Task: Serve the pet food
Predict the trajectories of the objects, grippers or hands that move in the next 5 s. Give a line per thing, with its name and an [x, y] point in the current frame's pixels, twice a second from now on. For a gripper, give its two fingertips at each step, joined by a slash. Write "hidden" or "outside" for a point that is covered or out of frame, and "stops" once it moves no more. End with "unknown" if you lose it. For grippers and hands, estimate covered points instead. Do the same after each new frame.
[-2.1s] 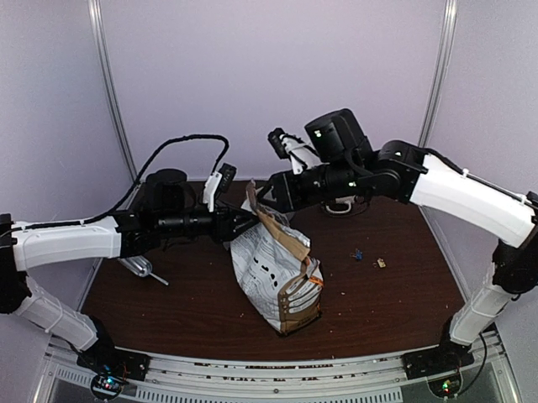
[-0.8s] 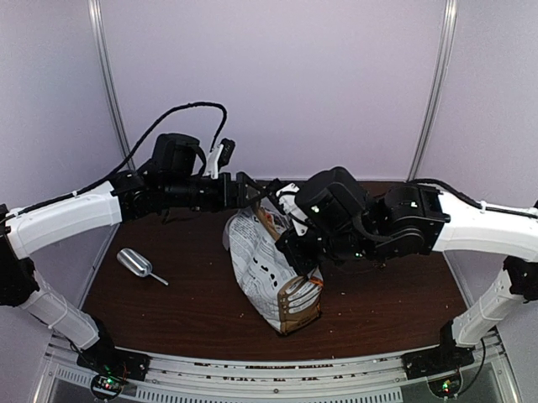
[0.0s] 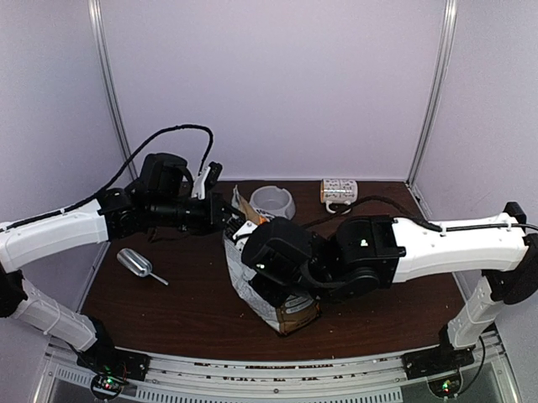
robot's left gripper: [243, 219]/[243, 218] [248, 215]/[248, 215] [247, 216]/[247, 216] [247, 217]/[247, 217] [246, 218]/[246, 218] [234, 211]/[240, 210] [242, 213]/[247, 212] [239, 216]/[239, 216] [241, 214]/[242, 214] stops
robot's right gripper: [257, 269]/[258, 268] [253, 265]/[271, 249] [252, 203]/[275, 195] [235, 197]/[251, 191] [237, 200]/[249, 195] [250, 200]/[254, 199] [252, 200]/[256, 199] [270, 191]/[272, 190] [273, 172]/[294, 164] [245, 209]/[272, 197] [264, 206]/[288, 194]

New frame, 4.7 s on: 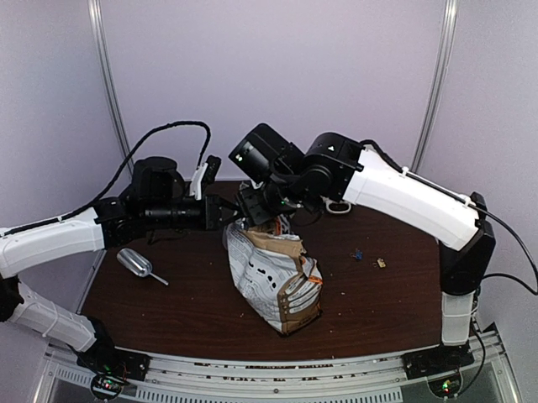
robot's left gripper: [243, 213]/[243, 213] [242, 212]/[243, 212] [243, 212]/[244, 212] [245, 210]/[246, 210] [245, 209]/[245, 209] [244, 210]/[244, 210] [245, 210]/[246, 210] [250, 209]/[251, 209] [254, 210]/[254, 210] [253, 209]/[253, 210] [234, 208]/[234, 208]
robot's right gripper: [247, 207]/[275, 195] [280, 193]/[302, 183] [269, 186]/[295, 177] [244, 218]/[265, 208] [257, 219]/[277, 209] [277, 210]/[285, 206] [252, 182]/[272, 177] [256, 200]/[275, 192] [276, 204]/[291, 197] [272, 206]/[273, 206] [274, 196]/[275, 196]

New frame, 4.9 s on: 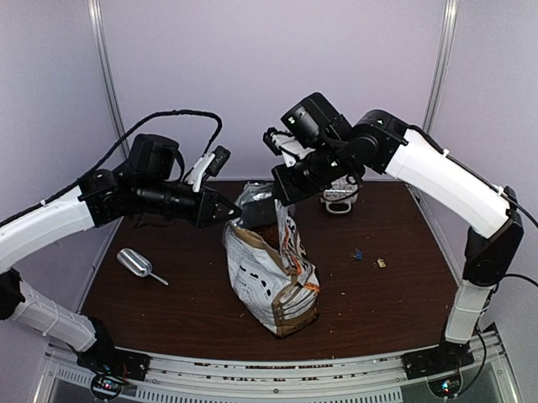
dog food bag: [271, 263] [260, 266] [250, 269] [250, 269] [250, 269] [236, 266] [222, 263] [209, 260] stops
robot's left gripper: [238, 210]/[239, 210] [232, 196]/[237, 197] [219, 192]/[244, 200] [210, 216]/[230, 221] [219, 222]/[219, 222] [198, 212]/[198, 212] [173, 206]/[173, 206] [154, 161]/[180, 163] [128, 175]/[154, 173] [120, 185]/[147, 187] [120, 189]/[148, 191]
robot's right gripper: [277, 192]/[277, 192] [272, 207]/[272, 207] [273, 205]/[273, 205] [274, 205]/[274, 205] [271, 206]/[272, 206] [264, 199]/[264, 199] [247, 178]/[267, 173] [279, 186]/[309, 181] [282, 209]/[311, 205] [264, 217]/[293, 214] [264, 233]/[293, 228]

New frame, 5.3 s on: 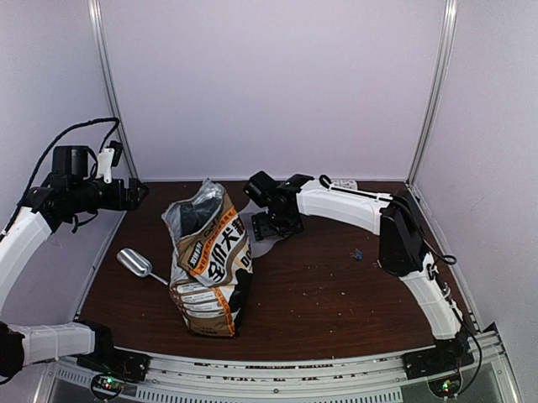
grey double pet bowl: [261, 222] [267, 226] [283, 234] [288, 239] [291, 250] [294, 258] [297, 262] stops
robot's left gripper: [121, 189]/[148, 191] [120, 189]/[148, 191] [119, 189]/[147, 191] [119, 190]/[147, 192] [119, 190]/[147, 192] [118, 191]/[146, 193] [110, 195]/[138, 192] [106, 275]/[125, 258] [110, 279]/[123, 265] [117, 273]/[125, 262] [123, 268]/[126, 264]
robot's right gripper: [263, 233]/[292, 228] [266, 237]/[293, 232] [296, 249]/[323, 242] [291, 255]/[316, 250] [304, 264]/[319, 260] [322, 275]/[333, 270] [317, 255]/[343, 246] [322, 237]/[349, 230] [326, 233]/[352, 230] [325, 237]/[351, 233] [325, 238]/[351, 235]

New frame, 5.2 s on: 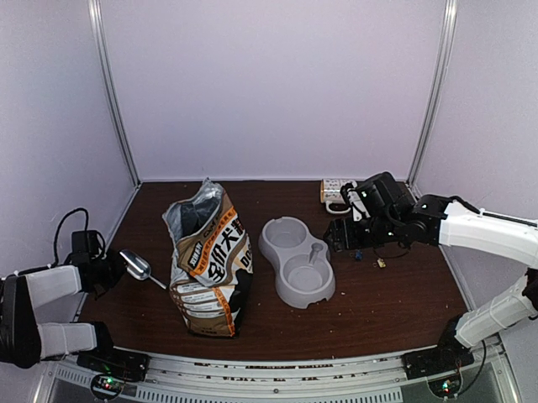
metal scoop: [139, 268] [126, 243] [126, 180] [192, 169] [226, 150] [223, 139] [223, 138] [226, 143] [246, 150] [270, 164] [293, 177]
robot's left gripper: [125, 266]/[126, 265] [112, 241]/[113, 240] [111, 178]/[111, 177] [177, 158]/[177, 157] [211, 142]/[211, 141] [208, 133]/[208, 131] [208, 132]/[207, 131] [211, 137]/[211, 136] [203, 154]/[212, 133] [154, 178]/[184, 175] [164, 221]/[186, 225]
robot's right gripper: [325, 237]/[351, 235] [325, 236]/[351, 234] [327, 216]/[350, 215] [310, 191]/[325, 187] [270, 177]/[291, 170] [245, 172]/[264, 165] [237, 165]/[250, 160] [239, 161]/[242, 159] [266, 162]/[270, 161] [318, 171]/[321, 170] [316, 190]/[319, 189]

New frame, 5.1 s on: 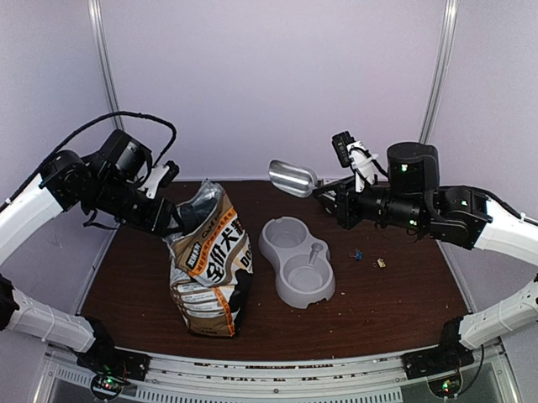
dog food bag: [210, 260] [197, 259] [183, 255] [194, 262] [200, 267] [206, 271] [211, 275] [213, 276] [213, 276] stops
metal scoop: [299, 181] [301, 180] [298, 184] [284, 210] [261, 237] [246, 261] [246, 273] [252, 265] hidden hidden hidden
robot's left gripper: [168, 225]/[182, 228] [164, 216]/[164, 216] [166, 206]/[167, 206] [187, 220]/[188, 221] [197, 228]/[197, 228] [211, 233]/[211, 233] [222, 234]/[222, 235] [235, 237]/[235, 238] [236, 232]/[236, 232] [238, 233]/[238, 233] [243, 231]/[243, 231]
robot's right gripper: [316, 192]/[319, 190] [318, 191]/[321, 189] [317, 194]/[320, 192] [310, 218]/[312, 215] [284, 246]/[286, 242] [260, 255]/[262, 250] [265, 295]/[266, 291] [271, 267]/[274, 264] [252, 273]/[255, 271] [265, 260]/[268, 257] [255, 266]/[258, 263]

